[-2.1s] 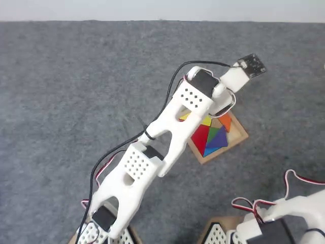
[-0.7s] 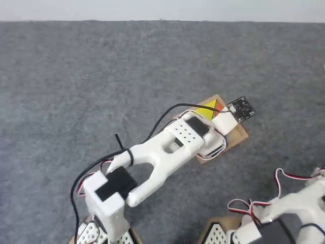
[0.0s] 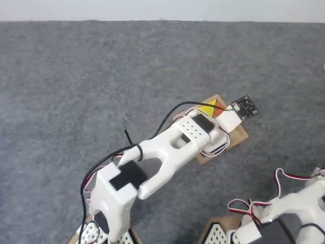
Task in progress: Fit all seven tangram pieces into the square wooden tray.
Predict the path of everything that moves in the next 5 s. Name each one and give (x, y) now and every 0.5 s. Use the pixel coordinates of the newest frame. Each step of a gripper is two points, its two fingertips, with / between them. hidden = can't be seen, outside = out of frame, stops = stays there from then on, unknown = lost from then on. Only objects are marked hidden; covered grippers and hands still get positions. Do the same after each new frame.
purple triangle tangram piece: (219, 140) hidden (222, 141) (222, 141) (222, 141) (222, 141) (224, 140) (228, 139) (230, 140) stops
left gripper: (205, 136)/(209, 141) (216, 134)/(220, 138) (224, 129)/(228, 133) (225, 121)/(229, 125) (217, 117)/(221, 122) (203, 131)/(207, 136) (197, 140)/(201, 145) (203, 133)/(207, 137) (205, 125)/(209, 130) (207, 118)/(212, 123) (211, 128)/(215, 133)

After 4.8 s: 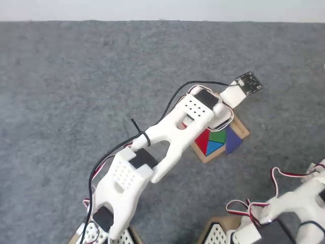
purple triangle tangram piece: (232, 140) hidden (233, 140) (234, 137) (234, 136) hidden hidden hidden (232, 129) stops
left gripper: (209, 113)/(213, 118) (215, 149)/(219, 155) (210, 144)/(214, 149) (210, 136)/(214, 140) (214, 136)/(218, 141) (216, 126)/(220, 130) (191, 114)/(196, 117) (159, 102)/(166, 104) (127, 90)/(136, 91) (108, 121)/(117, 121) (102, 143)/(111, 143)
right gripper: outside outside outside outside outside outside outside outside (266, 165)/(273, 164) (254, 163)/(261, 162) (240, 163)/(247, 162)

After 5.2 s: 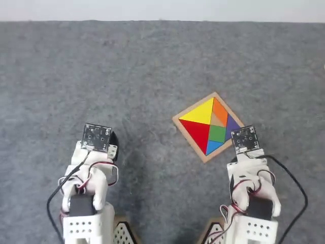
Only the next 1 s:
left gripper: (102, 147)/(111, 147) (104, 157)/(112, 157) (105, 164)/(114, 164)
right gripper: (235, 164)/(242, 163) (233, 169)/(240, 168) (232, 173)/(239, 171)

